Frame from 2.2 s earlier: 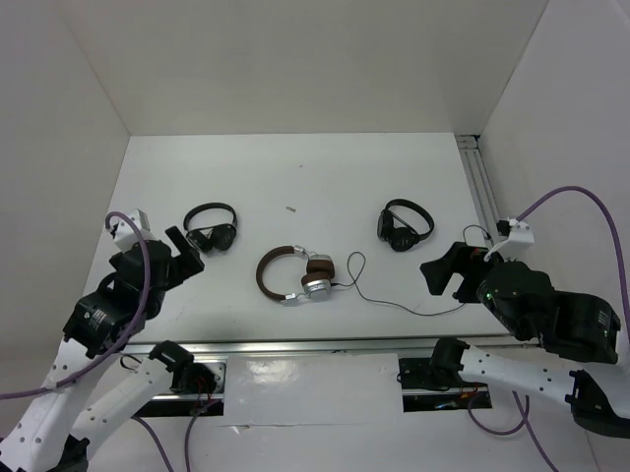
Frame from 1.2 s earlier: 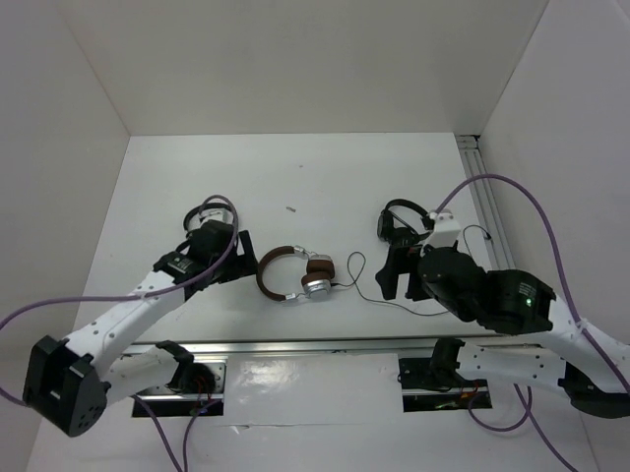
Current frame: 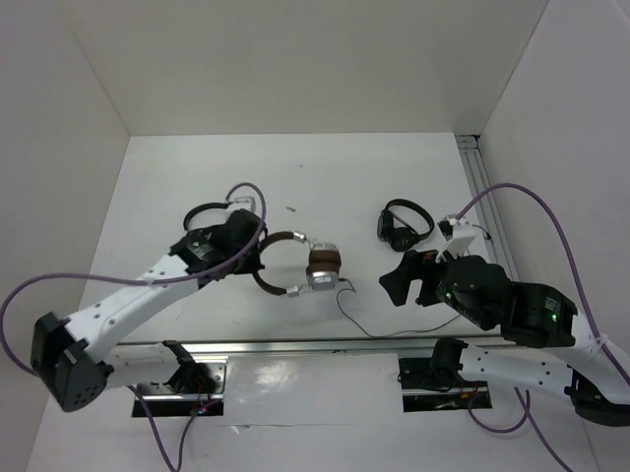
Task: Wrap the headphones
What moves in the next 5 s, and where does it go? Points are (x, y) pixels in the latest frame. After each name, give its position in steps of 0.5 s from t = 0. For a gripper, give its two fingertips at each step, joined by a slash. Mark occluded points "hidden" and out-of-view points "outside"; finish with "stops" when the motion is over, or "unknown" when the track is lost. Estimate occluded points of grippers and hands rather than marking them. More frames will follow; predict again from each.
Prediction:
brown and silver wired headphones: (297, 264) (262, 186) (269, 200) (267, 207) (266, 206) (269, 205) (268, 203) (269, 206) (269, 208) (264, 218) (279, 252)
robot's left gripper: (256, 261)/(256, 261) (212, 184)/(212, 184) (218, 196)/(218, 196) (217, 202)/(217, 202) (216, 202)/(216, 202) (219, 203)/(219, 203) (219, 201)/(219, 201) (222, 203)/(222, 203) (221, 206)/(221, 206) (217, 218)/(217, 218) (218, 228)/(218, 228)
robot's right gripper: (381, 278)/(414, 271) (342, 272)/(373, 260) (325, 263)/(356, 250) (333, 250)/(343, 244) (338, 265)/(345, 260) (338, 265)/(347, 260) (332, 271)/(349, 256) (331, 267)/(336, 263) (341, 258)/(341, 258) (379, 241)/(379, 241) (361, 210)/(361, 210)

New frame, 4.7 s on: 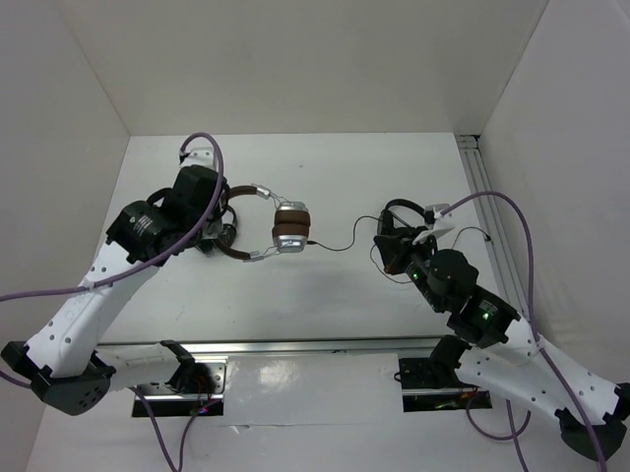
brown and silver wired headphones: (262, 223) (287, 267) (299, 303) (301, 313) (303, 314) (304, 318) (301, 313) (303, 303) (301, 272) (287, 232) (268, 205)
robot's left gripper: (214, 219)/(214, 219) (235, 235)/(235, 235) (280, 272)/(280, 272) (275, 270)/(275, 270) (282, 278)/(282, 278) (285, 279)/(285, 279) (279, 274)/(279, 274) (274, 264)/(274, 264) (267, 241)/(267, 241) (236, 223)/(236, 223) (216, 207)/(216, 207)
robot's right gripper: (377, 236)/(377, 236) (335, 219)/(335, 219) (313, 248)/(313, 248) (333, 237)/(333, 237) (326, 241)/(326, 241) (319, 251)/(319, 251) (322, 255)/(322, 255) (311, 259)/(314, 256) (300, 263)/(308, 255) (303, 280)/(303, 280) (300, 295)/(300, 295)

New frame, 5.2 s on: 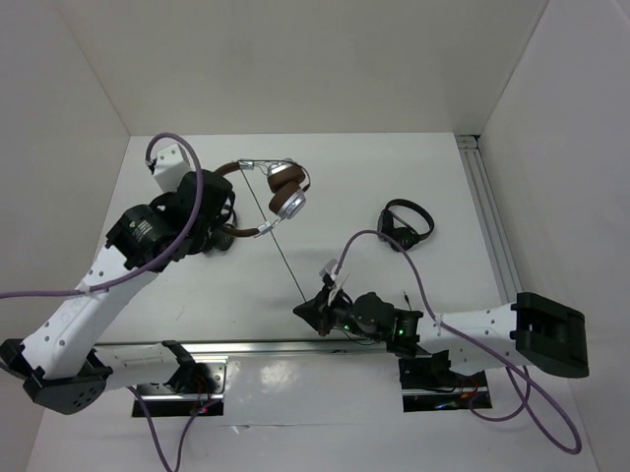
brown and silver wired headphones: (260, 197) (255, 222) (276, 238) (315, 278) (308, 268) (311, 287) (304, 288) (308, 268) (316, 265) (314, 256) (302, 235)
robot's left gripper: (210, 207)/(210, 207) (209, 231)/(209, 231) (233, 241)/(233, 241) (274, 268)/(274, 268) (268, 263)/(268, 263) (268, 274)/(268, 274) (264, 275)/(264, 275) (265, 242)/(265, 242) (272, 245)/(272, 245) (270, 245)/(270, 245) (251, 226)/(251, 226)
robot's right gripper: (294, 309)/(294, 309) (270, 325)/(270, 325) (285, 292)/(285, 292) (325, 267)/(325, 267) (352, 226)/(353, 225) (353, 206)/(357, 204) (340, 212)/(347, 209) (327, 249)/(341, 238) (298, 267)/(308, 254) (290, 262)/(293, 258) (286, 278)/(286, 278)

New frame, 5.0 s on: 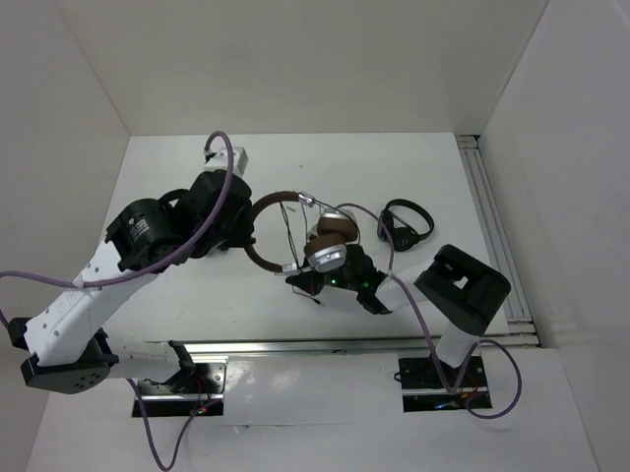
brown and silver wired headphones: (301, 233) (279, 216) (282, 246) (297, 282) (305, 289) (307, 313) (304, 316) (305, 315) (311, 315) (321, 310) (328, 319)
robot's left gripper: (251, 226)/(251, 226) (231, 214)/(231, 214) (232, 236)/(232, 236) (260, 269)/(260, 269) (267, 275)/(267, 275) (274, 285)/(274, 285) (274, 280)/(274, 280) (276, 289)/(276, 289) (275, 286)/(275, 286) (292, 281)/(292, 281) (301, 273)/(301, 273)
robot's right gripper: (286, 279)/(286, 279) (277, 319)/(277, 319) (290, 308)/(290, 308) (312, 291)/(312, 291) (335, 261)/(338, 259) (319, 251)/(325, 247) (317, 255)/(326, 247) (328, 248)/(355, 233) (352, 226)/(384, 220) (360, 220)/(392, 218) (359, 216)/(392, 214)

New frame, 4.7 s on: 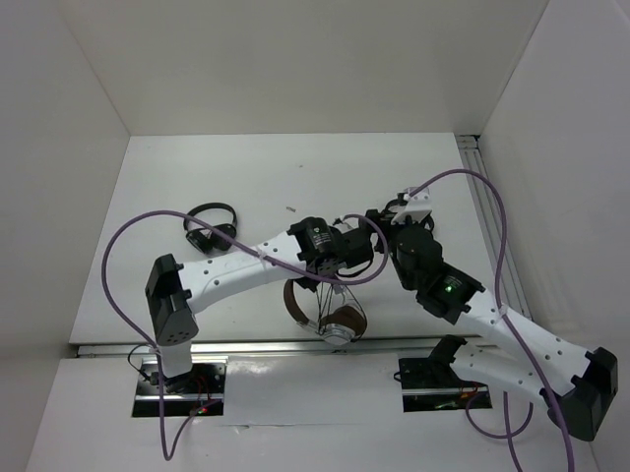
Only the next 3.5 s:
brown and silver wired headphones: (326, 308) (329, 326) (325, 314) (317, 262) (311, 236) stops
robot's left gripper: (294, 275)/(294, 275) (313, 284)/(313, 284) (296, 281)/(296, 281) (282, 241)/(282, 241) (275, 221)/(275, 221) (271, 232)/(278, 232) (264, 215)/(295, 214) (259, 217)/(295, 219)
robot's right gripper: (360, 219)/(394, 217) (342, 230)/(370, 221) (339, 232)/(363, 221) (365, 203)/(395, 201) (368, 207)/(398, 204) (366, 211)/(395, 207) (363, 216)/(392, 209) (377, 217)/(408, 211)

